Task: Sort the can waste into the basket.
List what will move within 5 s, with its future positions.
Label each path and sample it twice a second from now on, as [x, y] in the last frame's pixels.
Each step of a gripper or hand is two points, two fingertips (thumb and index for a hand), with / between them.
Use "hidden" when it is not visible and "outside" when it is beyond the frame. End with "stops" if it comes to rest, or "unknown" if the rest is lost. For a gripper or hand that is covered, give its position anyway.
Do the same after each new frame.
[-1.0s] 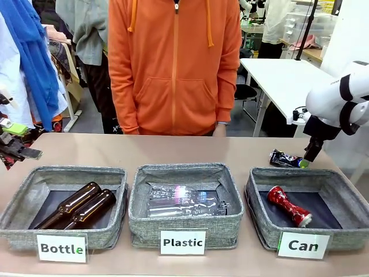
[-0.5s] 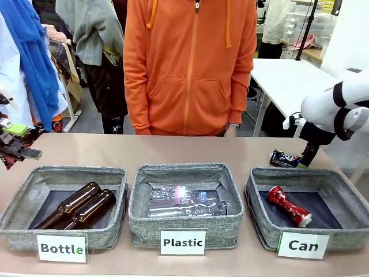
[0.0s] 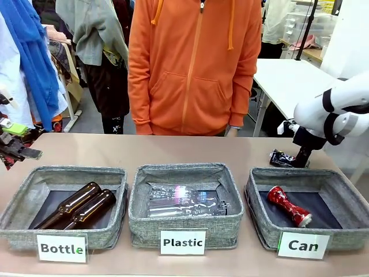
crushed black can: [289, 160] [289, 160] [295, 158] [295, 158] [303, 141] [319, 150] [331, 168] [331, 173] [327, 200] [353, 221] [353, 221]
hand on the left: [152, 148]/[149, 157] [145, 149]/[141, 158] [144, 149]/[140, 158] [144, 150]/[141, 159] [144, 150]/[141, 159] [144, 150]/[141, 159] [145, 150]/[141, 159] [146, 150]/[142, 159] stops
hand on the right: [225, 145]/[227, 155] [217, 144]/[219, 154] [216, 144]/[218, 154] [218, 145]/[219, 155] [218, 145]/[220, 155] [217, 145]/[218, 155] [216, 145]/[217, 155] [216, 145]/[217, 155] [215, 144]/[217, 154] stops
robot's right gripper: [299, 162]/[293, 173] [298, 165]/[293, 174] [297, 170]/[294, 175] [295, 173]/[295, 174] [299, 158]/[299, 158] [316, 160]/[316, 160] [331, 192]/[331, 192] [332, 182]/[334, 188] [329, 178]/[333, 191] [318, 174]/[319, 186] [291, 161]/[282, 147]

